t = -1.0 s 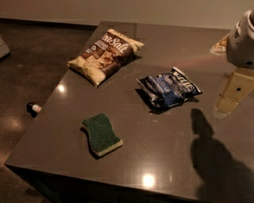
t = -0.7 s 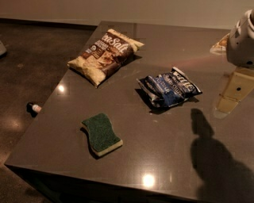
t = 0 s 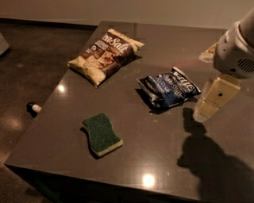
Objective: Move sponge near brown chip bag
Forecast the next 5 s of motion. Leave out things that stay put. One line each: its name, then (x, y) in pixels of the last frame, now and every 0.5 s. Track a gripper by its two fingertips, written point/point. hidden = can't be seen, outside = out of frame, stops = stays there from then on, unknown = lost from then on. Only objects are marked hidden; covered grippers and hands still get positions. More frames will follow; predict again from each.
green and yellow sponge: (102, 134) (102, 134) (102, 134) (102, 134) (102, 134) (102, 134) (102, 134) (102, 134) (102, 134) (102, 128) (100, 109)
robot gripper: (198, 119)/(200, 58) (186, 124)/(193, 65) (181, 125)/(190, 67) (168, 125)/(180, 67) (156, 125)/(170, 67) (124, 132)/(138, 75) (109, 145)/(122, 88) (102, 154)/(113, 102) (100, 156)/(107, 116) (99, 148)/(107, 124) (96, 127)/(105, 111)

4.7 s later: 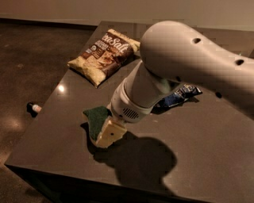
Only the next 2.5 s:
green and yellow sponge: (102, 125) (99, 101) (96, 88) (92, 80) (92, 83) (94, 88)
robot gripper: (99, 145)/(107, 127) (94, 118)/(103, 103) (90, 103)/(99, 89) (86, 94)/(95, 81) (84, 95)/(94, 72) (83, 98)/(95, 66)

